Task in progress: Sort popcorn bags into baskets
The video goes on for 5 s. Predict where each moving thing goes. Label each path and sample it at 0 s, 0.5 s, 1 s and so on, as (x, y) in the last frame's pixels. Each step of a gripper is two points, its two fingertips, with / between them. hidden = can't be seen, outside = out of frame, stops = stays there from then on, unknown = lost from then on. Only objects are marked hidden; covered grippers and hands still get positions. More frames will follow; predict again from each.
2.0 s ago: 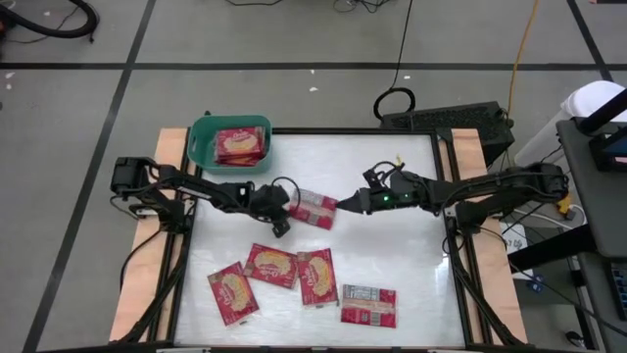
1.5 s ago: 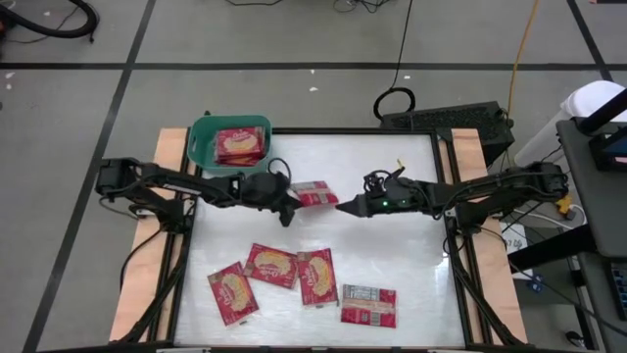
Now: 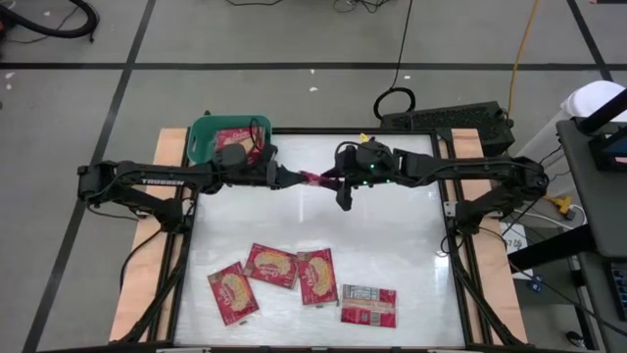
red popcorn bag: (315, 179) (315, 179) (315, 165) (314, 151) (312, 148) (309, 163) (306, 178) (297, 177) (278, 150) (254, 121) (233, 119)
robot's left gripper: (308, 179)/(308, 179) (303, 159)/(299, 159) (284, 129)/(281, 135) (280, 120)/(278, 124) (273, 111)/(278, 118) (284, 149)/(288, 155) (289, 159)/(291, 166) (297, 173)/(297, 176) (278, 151)/(279, 151) (244, 115)/(245, 115) (227, 120)/(228, 120)
robot's right gripper: (319, 184)/(321, 178) (325, 179)/(325, 178) (338, 136)/(338, 136) (342, 115)/(342, 115) (315, 167)/(315, 167) (311, 182)/(311, 182) (312, 185)/(312, 185) (313, 186)/(313, 186) (316, 161)/(317, 162) stops

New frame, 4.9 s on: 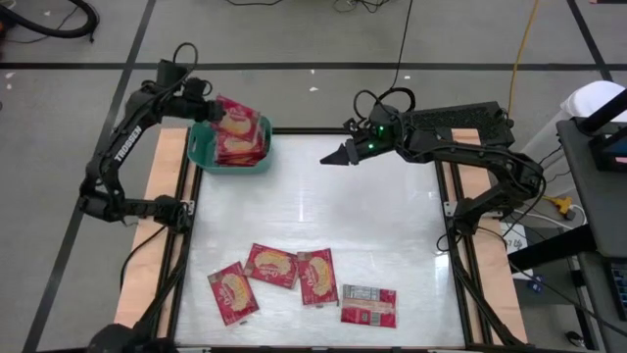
red popcorn bag: (233, 118) (233, 126) (236, 135) (241, 142) stops
robot's left gripper: (225, 114)/(226, 114) (227, 124)/(228, 124) (222, 122)/(229, 121) (218, 112)/(231, 111) (248, 137)/(253, 140) (260, 178)/(263, 184) (279, 203)/(281, 209) (279, 231)/(281, 239) (272, 247)/(274, 256) stops
robot's right gripper: (320, 161)/(321, 161) (321, 162)/(322, 163) (320, 167)/(322, 169) (335, 203)/(338, 203) (356, 230)/(361, 229) (375, 261)/(382, 257) (380, 296)/(389, 289) (372, 309)/(378, 298) (371, 305)/(378, 293) (375, 299)/(379, 285) (379, 297)/(379, 293)

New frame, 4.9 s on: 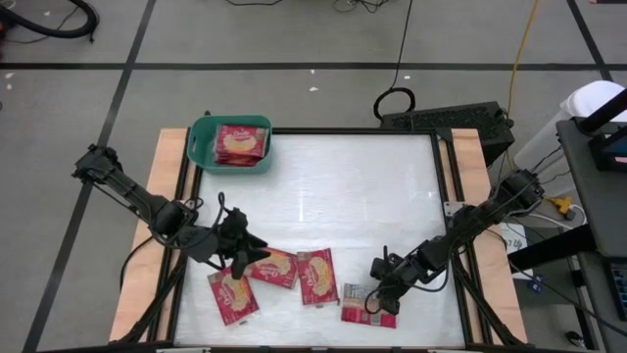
red popcorn bag: (369, 306) (366, 297) (363, 287) (363, 276) (363, 276) (363, 276) (362, 277) stops
robot's left gripper: (269, 246)/(271, 255) (268, 243)/(271, 252) (271, 228)/(275, 237) (277, 215)/(280, 225) (278, 204)/(281, 213) (279, 206)/(283, 213) (282, 197)/(286, 205) (287, 189)/(293, 194) (323, 216)/(328, 222) (325, 232)/(330, 240) (324, 238)/(329, 245)
robot's right gripper: (377, 298)/(379, 291) (376, 290)/(376, 289) (364, 267)/(364, 267) (356, 233)/(356, 233) (369, 255)/(371, 250) (374, 262)/(373, 250) (378, 260)/(377, 256) (370, 257)/(370, 257) (373, 253)/(373, 253) (380, 259)/(380, 255) (375, 267)/(372, 257)

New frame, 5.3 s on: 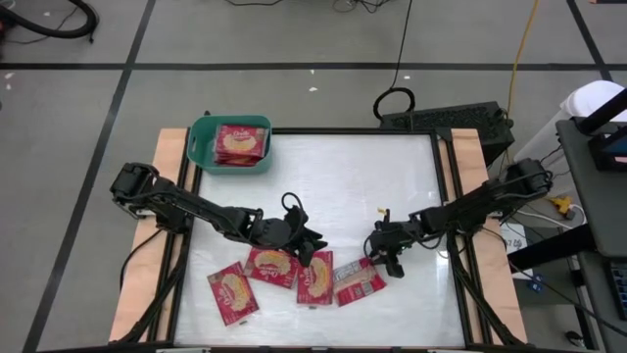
red popcorn bag: (357, 280) (354, 280) (355, 274) (357, 267) (360, 257) (349, 231) (324, 193) (304, 170) (300, 168) stops
robot's left gripper: (323, 237)/(327, 244) (320, 235)/(325, 243) (329, 239)/(336, 250) (346, 244)/(352, 256) (353, 249)/(353, 250) (347, 232)/(347, 233) (312, 190)/(312, 191) (294, 171)/(295, 172) stops
robot's right gripper: (371, 266)/(370, 259) (360, 257)/(360, 257) (360, 244)/(360, 244) (358, 239)/(358, 239) (355, 235)/(355, 235) (362, 204)/(361, 202) (355, 173)/(356, 174) (328, 190)/(328, 197) (312, 178)/(309, 192) (312, 174)/(310, 188) (313, 173)/(310, 188)

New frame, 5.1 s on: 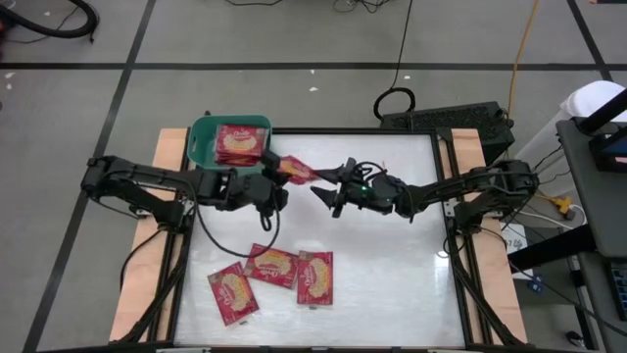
red popcorn bag: (295, 170) (302, 169) (305, 160) (308, 143) (306, 145) (303, 161) (302, 170) (300, 162) (275, 144) (249, 126) (241, 133)
robot's left gripper: (292, 175)/(292, 176) (296, 178)/(296, 179) (304, 178)/(303, 183) (279, 160)/(287, 177) (233, 143)/(237, 144) (244, 160)/(248, 159) (282, 161)/(285, 162) (285, 161)/(285, 162) (262, 143)/(262, 143) (236, 125)/(236, 125) (227, 131)/(228, 131)
robot's right gripper: (313, 172)/(310, 187) (313, 170)/(312, 181) (313, 173)/(313, 174) (319, 145)/(319, 145) (316, 148)/(316, 148) (317, 161)/(317, 161) (315, 170)/(315, 170) (314, 162)/(314, 161) (316, 155)/(319, 155) (316, 155)/(320, 155) (314, 164)/(318, 163)

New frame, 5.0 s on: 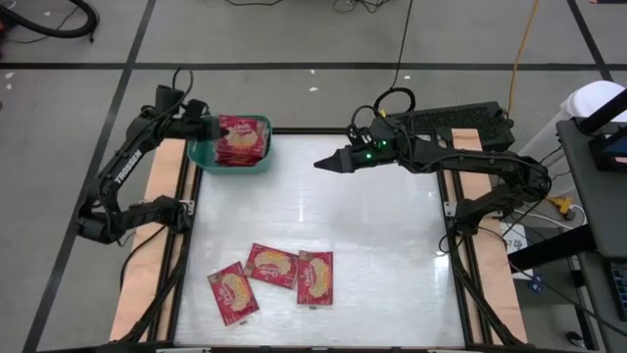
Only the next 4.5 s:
red popcorn bag: (241, 133) (238, 134) (240, 141) (241, 147) (241, 147) (240, 149) (238, 152) stops
robot's left gripper: (227, 132)/(228, 132) (226, 131)/(227, 131) (223, 131)/(230, 130) (229, 131)/(239, 132) (234, 154)/(239, 155) (243, 146)/(246, 147) (239, 133)/(243, 134) (264, 146)/(266, 147) (264, 220)/(268, 226) (246, 254)/(258, 262)
robot's right gripper: (314, 164)/(318, 163) (315, 162)/(318, 162) (315, 162)/(318, 162) (315, 162)/(318, 162) (315, 162)/(318, 162) (314, 164)/(318, 164) (315, 164)/(318, 164) (316, 168)/(320, 167) (323, 189)/(327, 186) (337, 222)/(339, 217)

